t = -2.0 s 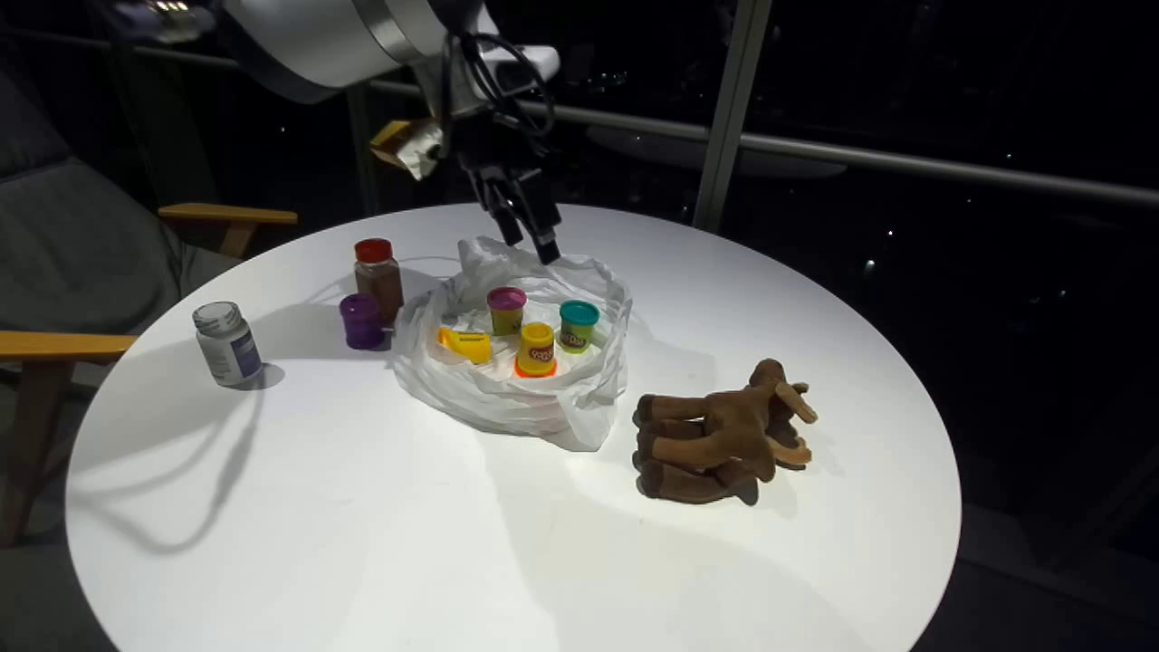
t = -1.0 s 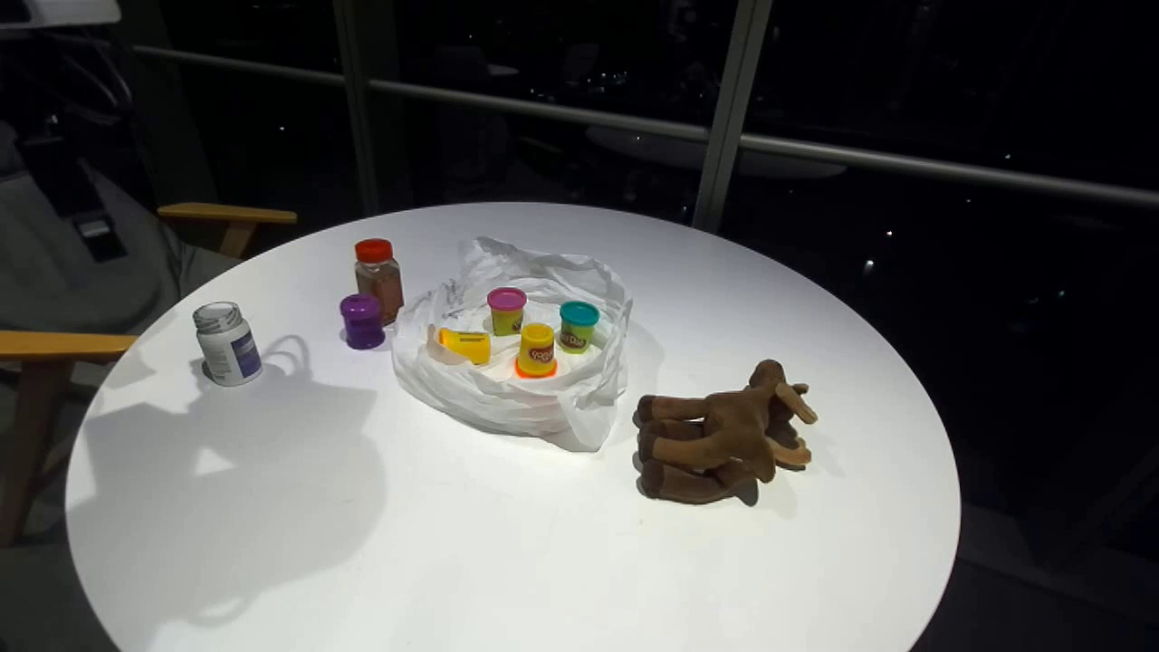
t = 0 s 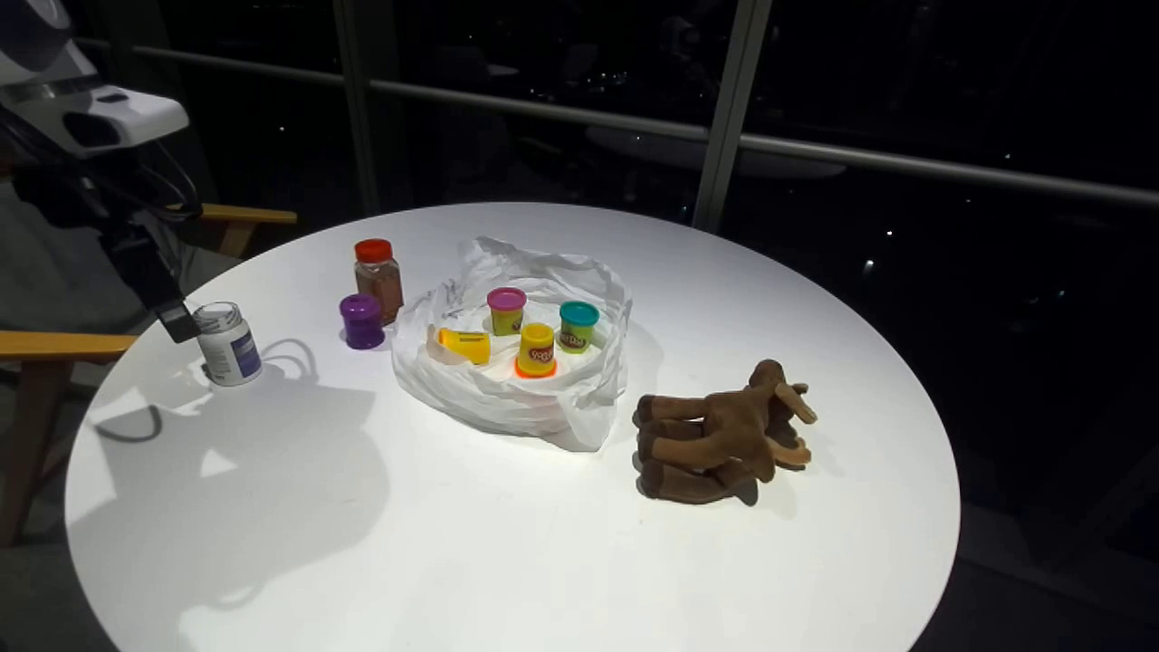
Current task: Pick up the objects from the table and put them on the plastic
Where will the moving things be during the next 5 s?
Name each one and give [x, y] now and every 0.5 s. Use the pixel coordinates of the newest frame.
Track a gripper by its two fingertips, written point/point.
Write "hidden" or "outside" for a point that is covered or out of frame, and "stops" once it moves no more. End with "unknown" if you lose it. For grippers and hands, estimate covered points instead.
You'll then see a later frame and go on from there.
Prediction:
white bottle with blue label: [228, 344] [228, 344] [232, 348] [312, 268] [416, 249] [472, 268] [488, 293] [504, 317] [502, 326] stops
gripper: [189, 332]/[169, 303] [225, 343]/[207, 315] [232, 344]/[222, 329] [299, 271]/[289, 259] [424, 228]/[414, 217] [498, 278]/[490, 263] [511, 291]/[503, 274] [506, 317]/[499, 300] [518, 313]/[506, 286] [441, 196]/[421, 170] [370, 197]/[338, 182]

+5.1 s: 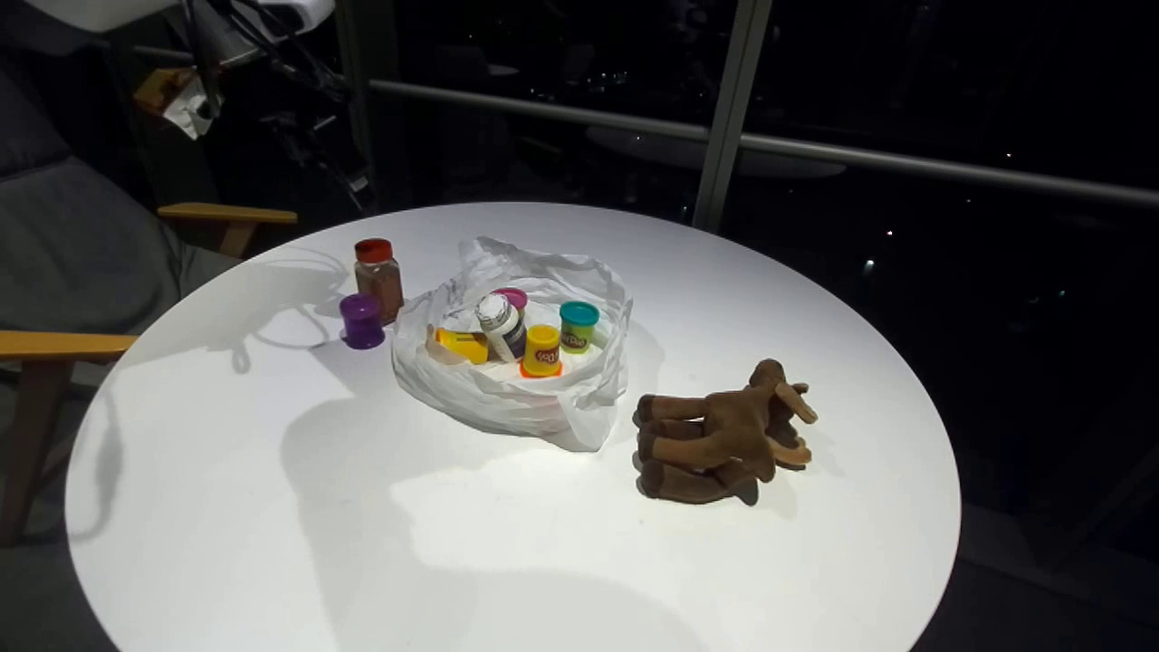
spice jar with red lid: [379, 283] [379, 283] [379, 283] [398, 272] [458, 240] [518, 208] [553, 218] [567, 245] [561, 262] [555, 278] [551, 290]
gripper: [369, 203]/[335, 188] [386, 239]/[345, 229] [403, 255]/[358, 247] [395, 268]/[366, 261] [430, 261]/[411, 255] [524, 190]/[507, 183] [582, 197]/[565, 189] [575, 237]/[561, 224] [565, 258]/[553, 244] [565, 277]/[553, 263] [582, 273]/[558, 250]

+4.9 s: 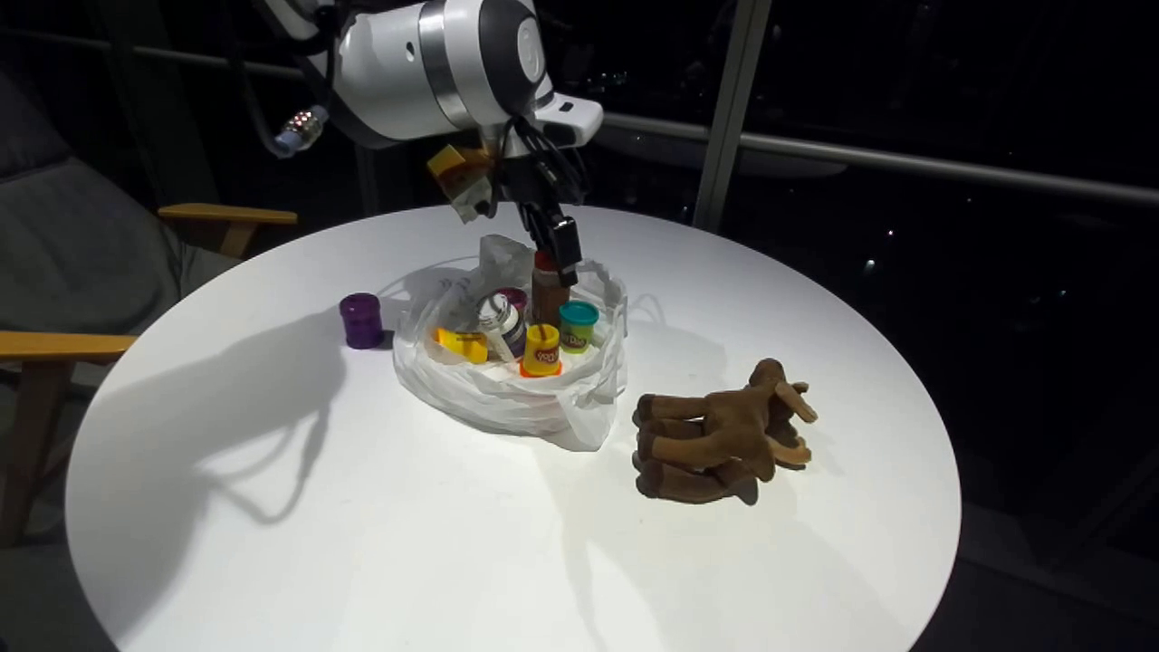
purple container: [362, 321] [362, 321] [362, 321] [362, 321] [362, 321] [366, 323] [372, 325] [393, 294] [464, 280] [518, 332] [540, 345]
gripper: [570, 284]/[551, 264] [563, 220]/[533, 204] [346, 225]/[318, 214] [309, 307]/[277, 291] [355, 330]/[323, 312] [378, 337]/[347, 316] [380, 341]/[365, 328] [394, 316]/[381, 304] [471, 287]/[457, 275] [526, 356]/[513, 336] [540, 369]/[530, 344]

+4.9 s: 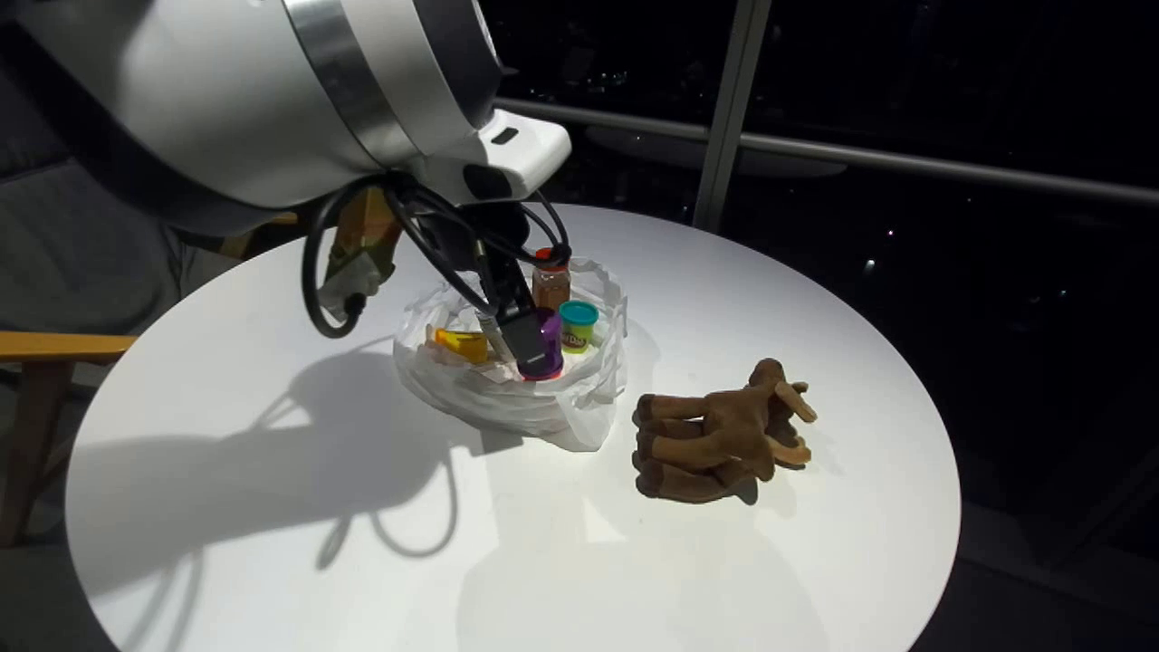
purple container: [538, 344] [555, 351] [588, 334] [607, 337] [608, 353] [608, 355] [608, 355] [608, 355] [608, 355] hidden hidden
gripper: [541, 367]/[531, 342] [556, 381]/[548, 355] [591, 359]/[583, 334] [606, 361]/[598, 337] [632, 376]/[613, 335] [667, 336]/[636, 288] [695, 378]/[646, 325] [685, 438]/[635, 379] [715, 468]/[670, 403] [757, 478]/[719, 408] [758, 476]/[740, 436]

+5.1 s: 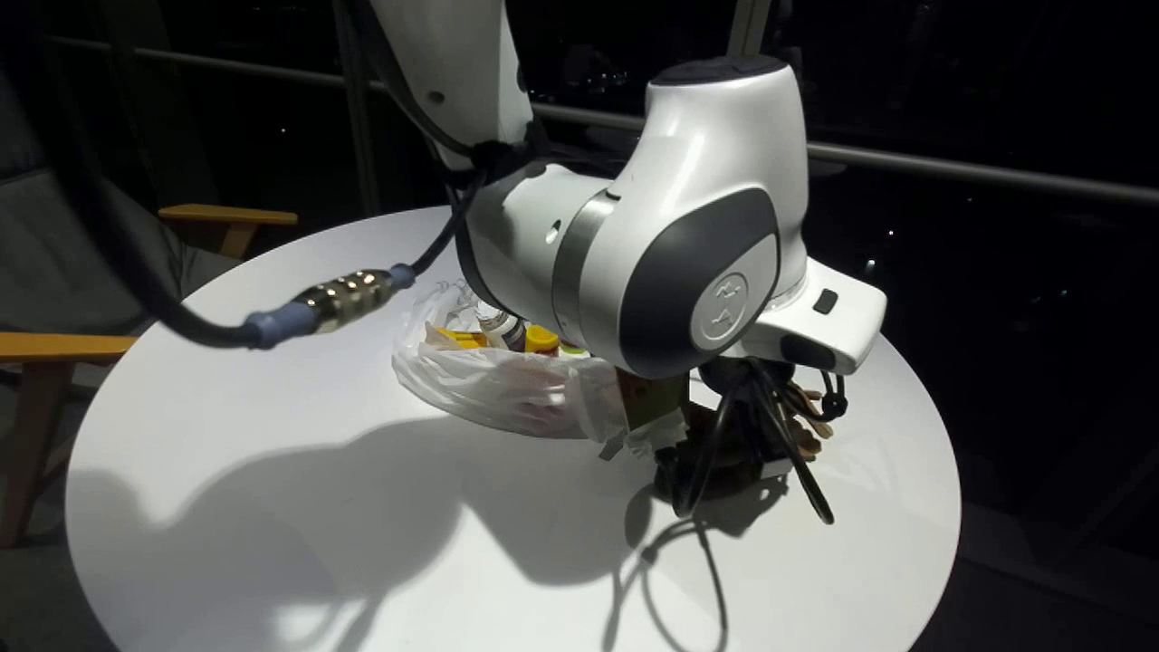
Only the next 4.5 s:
spice jar with red lid: hidden [551, 290] [551, 290] [551, 290] [551, 290] [551, 290] [551, 290] [553, 290] [573, 287] [595, 302]
brown plush moose: [741, 440] [767, 432] [768, 367] [650, 238] [458, 182] [421, 207] [459, 244] [497, 279] [513, 291] [516, 295]
gripper: [760, 473]/[744, 439] [776, 466]/[772, 457] [823, 373]/[816, 363] [664, 234]/[658, 227] [468, 177]/[463, 171] [441, 204]/[436, 198] [476, 239]/[471, 233] [521, 279]/[517, 273] [541, 292]/[516, 259] [591, 291]/[547, 242]

